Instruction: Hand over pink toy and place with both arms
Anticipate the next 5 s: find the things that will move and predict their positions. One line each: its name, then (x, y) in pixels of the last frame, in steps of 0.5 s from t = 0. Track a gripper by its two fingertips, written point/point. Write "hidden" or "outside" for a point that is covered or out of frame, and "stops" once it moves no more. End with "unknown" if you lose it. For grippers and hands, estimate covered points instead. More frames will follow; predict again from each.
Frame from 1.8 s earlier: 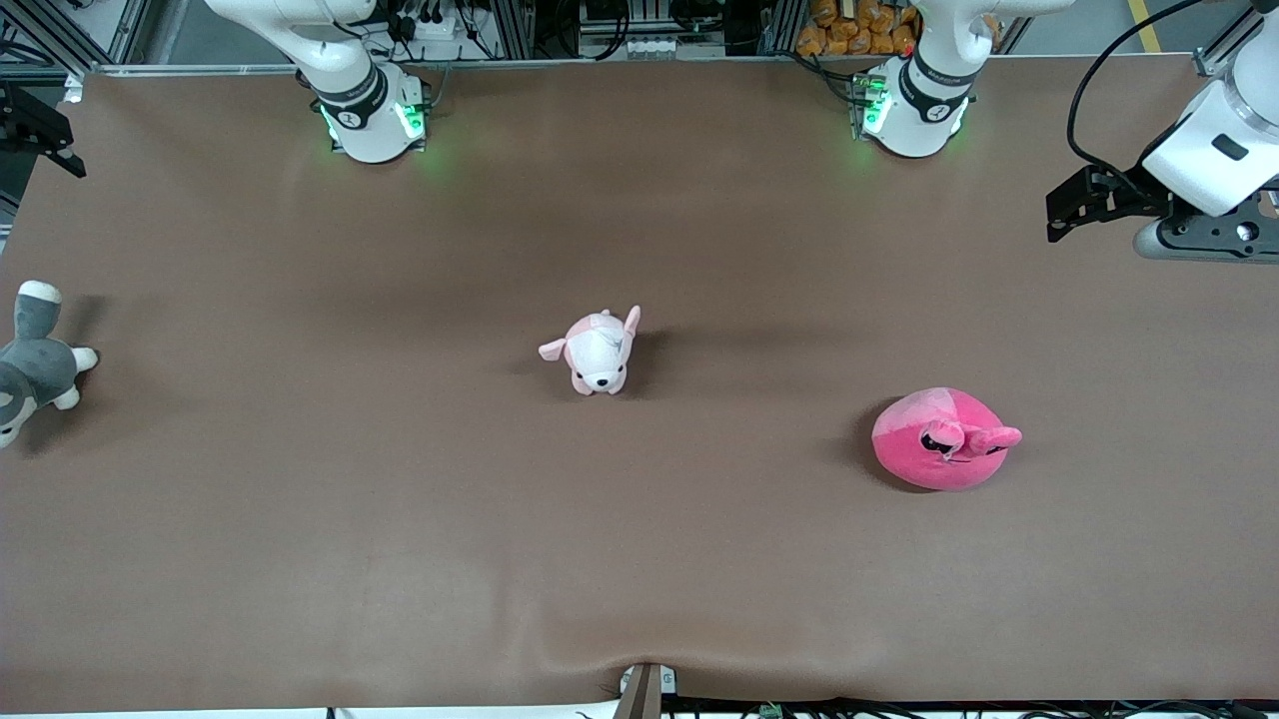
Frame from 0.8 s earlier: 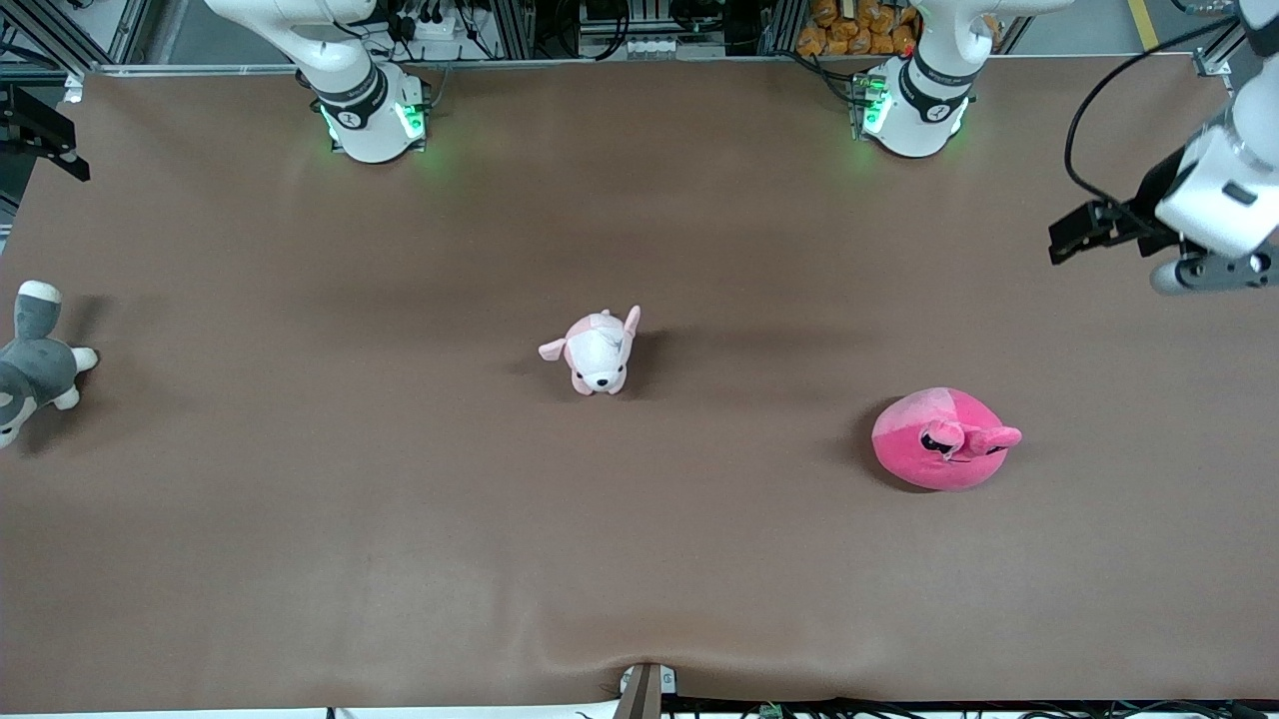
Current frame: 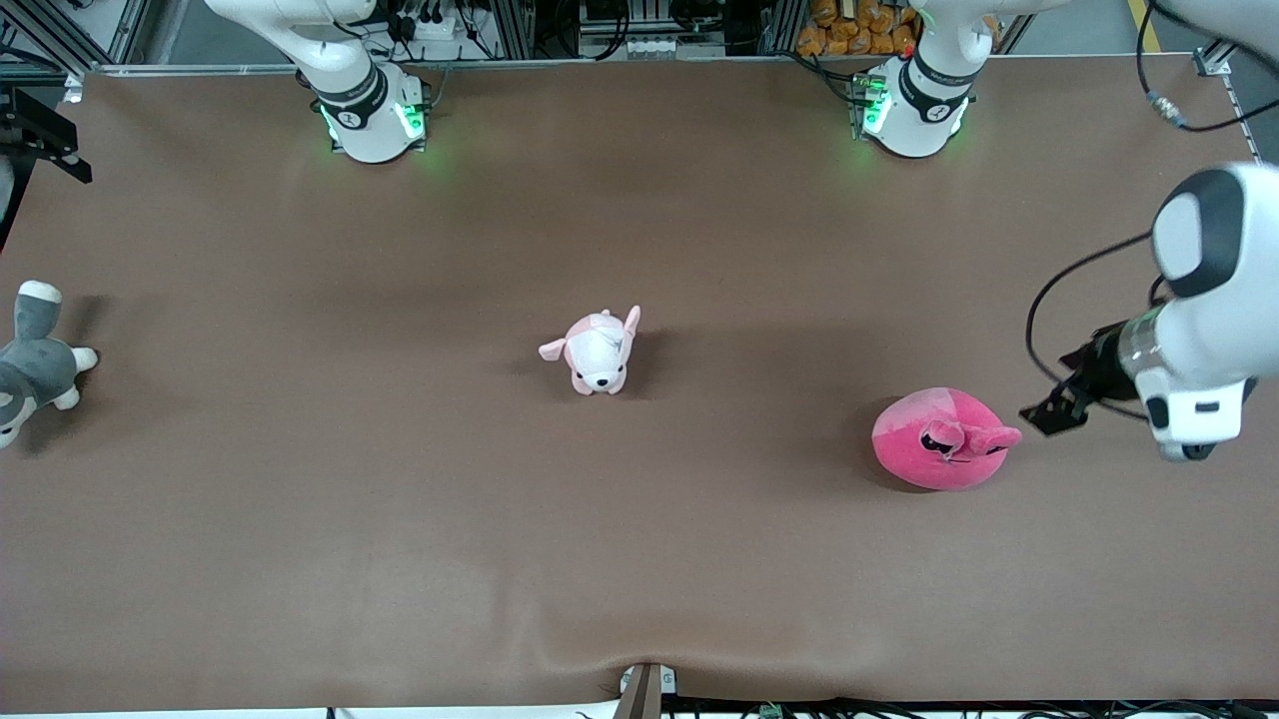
bright pink round plush toy: (943, 439) (943, 439) (945, 458) (946, 472) (902, 449) (738, 372) (631, 336) (577, 318) (562, 313) stops
robot's left gripper: (1031, 416)/(1068, 365) (997, 468)/(1006, 409) (986, 465)/(988, 429) (992, 464)/(991, 455) (949, 436)/(948, 427) (756, 339)/(755, 330) (626, 285)/(626, 276) (571, 283)/(572, 275) stops
robot's right gripper: outside/(86, 176) outside/(87, 176) outside/(88, 178) (6, 261)/(95, 242) (73, 352)/(168, 324) (214, 332)/(283, 346) (319, 278)/(335, 342) (437, 228)/(442, 302) (476, 246)/(487, 311) (493, 284)/(494, 297) (493, 290)/(493, 294)

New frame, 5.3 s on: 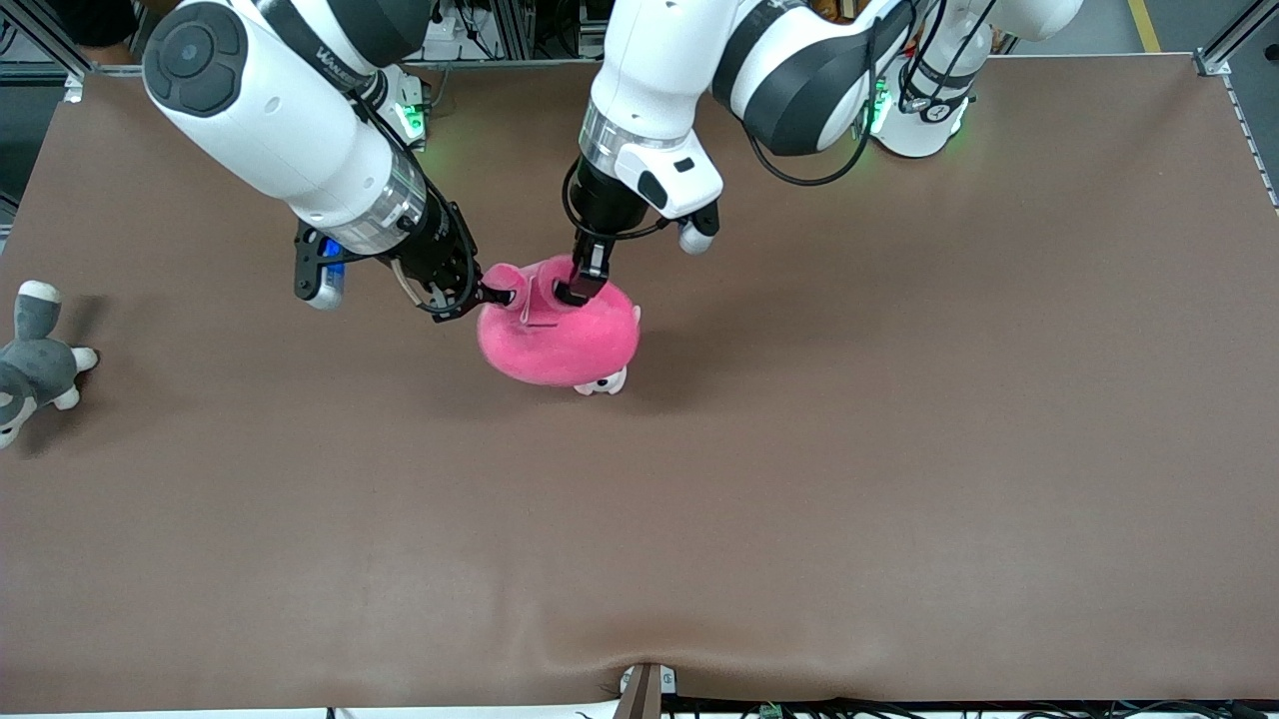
bright pink round plush toy: (558, 324) (452, 367) (305, 376) (273, 413) (276, 425) (269, 423) stops
robot's left gripper: (575, 298)/(577, 279) (652, 351)/(661, 291) (853, 415)/(874, 349) (1017, 401)/(1062, 347) (1091, 306)/(1171, 285) (1101, 230)/(1191, 231) (1108, 215)/(1202, 222) (1105, 221)/(1199, 229) (1101, 220)/(1195, 228) (1090, 218)/(1181, 229) (1087, 216)/(1179, 227)
robot's right gripper: (488, 293)/(488, 297) (389, 328)/(389, 332) (218, 367)/(218, 371) (214, 410)/(214, 414) (207, 407)/(206, 410) (199, 387)/(199, 404) (144, 362)/(152, 424) (75, 281)/(92, 345) (64, 177)/(119, 218) outside/(73, 173) (14, 164)/(97, 141)

